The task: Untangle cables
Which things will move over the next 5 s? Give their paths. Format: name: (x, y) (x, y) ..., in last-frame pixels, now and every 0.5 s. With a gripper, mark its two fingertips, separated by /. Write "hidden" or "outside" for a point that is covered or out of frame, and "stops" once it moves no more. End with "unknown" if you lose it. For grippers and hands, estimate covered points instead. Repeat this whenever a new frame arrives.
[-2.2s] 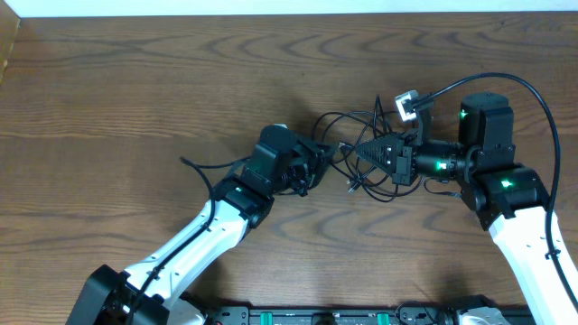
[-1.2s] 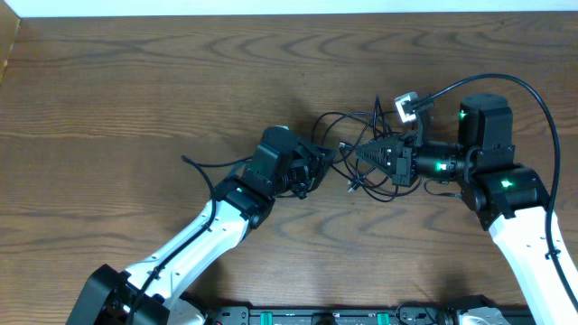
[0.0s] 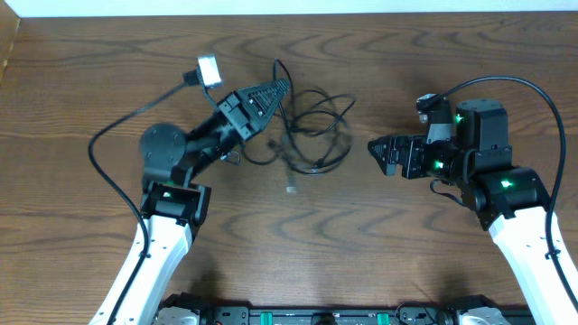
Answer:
long black USB cable: (301, 134) (285, 175) (312, 170) (312, 153) (303, 159) (303, 159) (303, 157) (317, 146) (348, 123) (379, 100) (388, 74)
short black cable: (318, 128) (291, 183) (334, 167) (348, 162) (337, 172) (337, 172) (337, 171) (361, 155) (420, 118) (479, 81) (509, 42)
robot's left gripper: (286, 83)/(286, 83) (298, 119)/(298, 120) (294, 112)/(294, 113) (259, 105)/(258, 106) (239, 93)/(239, 94) (240, 95)/(240, 96) (240, 95)/(240, 96) (246, 105)/(246, 106) (241, 126)/(242, 127) (241, 119)/(241, 119) (213, 119)/(213, 119)
robot's right gripper: (370, 145)/(406, 143) (354, 140)/(385, 141) (302, 164)/(335, 160) (380, 136)/(420, 151) (357, 144)/(389, 147) (336, 192)/(362, 176) (327, 187)/(349, 160) (371, 155)/(371, 155) (498, 22)/(498, 22) outside outside

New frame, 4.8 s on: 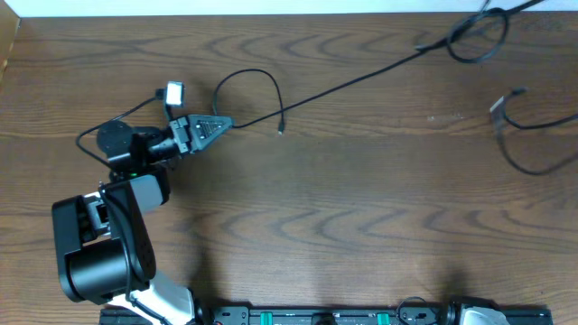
long black USB cable: (397, 86) (384, 79) (377, 120) (361, 161) (350, 170) (339, 179) (339, 179) (339, 179) (334, 194) (342, 202) (346, 202)
short black cable: (515, 59) (504, 42) (461, 69) (399, 94) (391, 103) (384, 113) (384, 113) (384, 117) (388, 126) (383, 139) (375, 148)
robot's left gripper: (230, 120)/(230, 120) (181, 119)/(181, 118) (185, 125)/(182, 121) (257, 134)/(256, 134) (279, 119)/(280, 111) (281, 123)/(288, 105) (267, 142)/(293, 124) (293, 112)/(333, 119) (299, 109)/(337, 115) (286, 99)/(327, 102) (249, 107)/(291, 104)
robot's right gripper: outside outside outside (411, 74)/(411, 74) (400, 101)/(400, 101) (400, 107)/(400, 107) (400, 107)/(400, 107) (387, 121)/(387, 121) (365, 161)/(365, 161) (366, 197)/(366, 197) (389, 207)/(389, 207)

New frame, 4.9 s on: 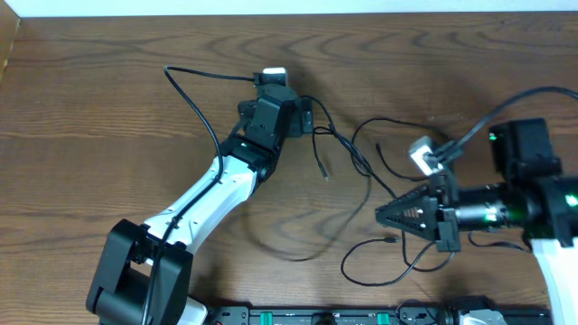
long black USB cable: (348, 208) (341, 182) (317, 166) (292, 173) (284, 183) (284, 186) (286, 188) (318, 180) (328, 168) (319, 173) (323, 190)
short black cable: (379, 149) (357, 144) (322, 138) (298, 145) (291, 155) (290, 158) (292, 158) (318, 151) (329, 150) (319, 158) (315, 165)
robot's left gripper: (258, 103)/(301, 101) (194, 121)/(235, 110) (152, 113)/(193, 94) (187, 92)/(190, 91) (217, 116)/(219, 116) (221, 127)/(223, 127) (232, 131)/(233, 131) (239, 135)/(241, 134) (236, 133)/(238, 132) (224, 118)/(226, 117) (260, 121)/(262, 121)
robot's right gripper: (379, 214)/(379, 214) (464, 149)/(464, 149) (495, 141)/(497, 142) (405, 142)/(407, 142) (316, 175)/(325, 156) (269, 200)/(276, 168) (271, 181)/(271, 181) (369, 157)/(369, 157) (418, 150)/(421, 151) (369, 162)/(378, 146) (353, 178)/(349, 151)

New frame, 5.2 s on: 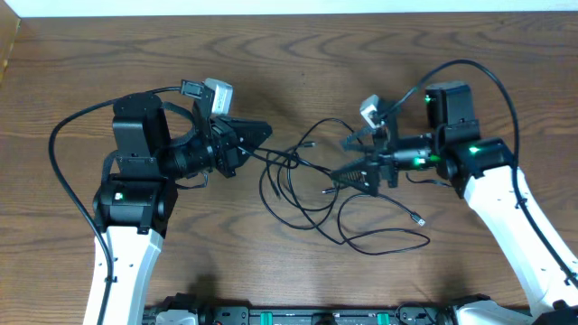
long black USB cable: (327, 197) (326, 198) (325, 198) (327, 195) (334, 193) (337, 188) (329, 189) (321, 190) stops
short black cable: (316, 167) (312, 170) (309, 172) (318, 166) (362, 153) (386, 149) (396, 146) (406, 144) (405, 162) (379, 178) (375, 186)
robot's left gripper: (268, 127)/(270, 128) (271, 130)/(273, 131) (272, 130)/(273, 131) (266, 138)/(268, 139) (264, 139)/(266, 140) (259, 133)/(261, 134) (251, 147)/(253, 146) (212, 154)/(217, 153) (194, 155)/(211, 152) (209, 159)/(248, 152) (231, 188)/(261, 162)
robot's right gripper: (333, 174)/(342, 145) (321, 173)/(327, 156) (307, 174)/(307, 173) (346, 131)/(346, 131) (413, 105)/(413, 105) (406, 123)/(406, 123) (387, 100)/(387, 100) (464, 85)/(464, 85) (476, 109)/(476, 109) (403, 127)/(403, 127) (405, 140)/(405, 140)

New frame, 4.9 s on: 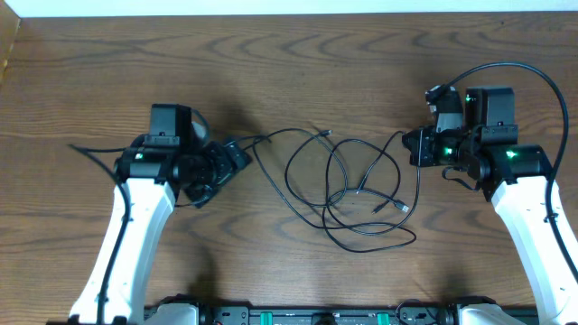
short black cable: (376, 185) (372, 188) (362, 190) (356, 190) (350, 190) (348, 185) (348, 178) (348, 172) (382, 127) (417, 83) (501, 59)
robot's left gripper: (219, 185)/(250, 159) (242, 218)/(274, 201) (263, 194)/(287, 182) (262, 195)/(287, 183) (261, 195)/(287, 183) (261, 195)/(287, 183) (257, 196)/(284, 185) (256, 196)/(284, 185) (256, 197)/(284, 186) (256, 197)/(284, 186) (248, 198)/(279, 189)
robot's right gripper: (404, 138)/(404, 138) (405, 147)/(405, 147) (372, 159)/(373, 159) (346, 175)/(349, 173) (328, 178)/(330, 177) (314, 185)/(325, 184) (311, 191)/(317, 191) (320, 181)/(320, 181) (370, 133)/(370, 133) (412, 108)/(412, 108) (497, 62)/(497, 62)

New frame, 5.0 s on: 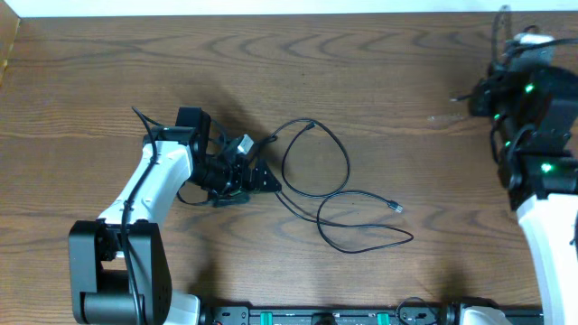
short black cable: (501, 59) (560, 60) hidden hidden (574, 93) (574, 93) (574, 93) hidden hidden hidden (574, 93)
robot's left gripper: (248, 198)/(279, 189) (223, 198)/(260, 194) (216, 198)/(254, 195) (216, 198)/(254, 195) (216, 198)/(254, 195) (215, 198)/(254, 195) (215, 198)/(254, 195) (207, 168)/(246, 168) (185, 154)/(233, 161) (159, 200)/(217, 213) (163, 214)/(219, 227)
robot's right gripper: (497, 62)/(497, 62) outside outside outside outside outside outside (519, 19)/outside (518, 71)/outside (413, 128)/(459, 144) (333, 172)/(371, 189)

